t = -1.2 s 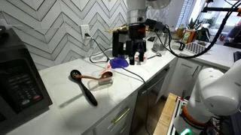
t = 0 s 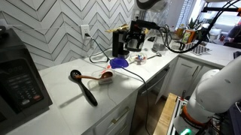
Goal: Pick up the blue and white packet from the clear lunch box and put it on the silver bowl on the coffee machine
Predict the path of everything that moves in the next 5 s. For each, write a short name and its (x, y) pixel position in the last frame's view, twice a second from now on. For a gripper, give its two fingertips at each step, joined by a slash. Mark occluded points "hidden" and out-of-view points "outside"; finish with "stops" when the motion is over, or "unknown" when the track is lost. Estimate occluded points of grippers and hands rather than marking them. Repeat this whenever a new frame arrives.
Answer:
blue and white packet: (140, 57) (140, 57) (140, 57) (140, 57) (140, 57) (140, 57) (140, 57) (140, 57) (140, 57) (140, 51) (140, 40)
gripper: (137, 48)/(126, 48) (146, 44)/(135, 43) (151, 48)/(141, 45) (150, 49)/(140, 47) (149, 53)/(140, 51) (149, 54)/(140, 52) (148, 55)/(139, 52) (144, 56)/(139, 54) (141, 56)/(140, 56) (140, 53)/(140, 53) (142, 38)/(142, 38)

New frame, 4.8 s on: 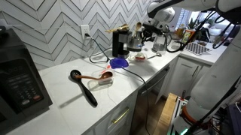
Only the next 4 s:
blue and white packet: (140, 45) (140, 33) (139, 27) (130, 20) (125, 23) (124, 28) stops
gripper: (141, 45)/(141, 45) (142, 31)/(142, 31) (139, 27)/(139, 27) (130, 18)/(130, 18) (126, 21)/(126, 21) (125, 25)/(125, 25) (124, 27)/(124, 27) (125, 29)/(123, 26) (131, 25)/(125, 17)

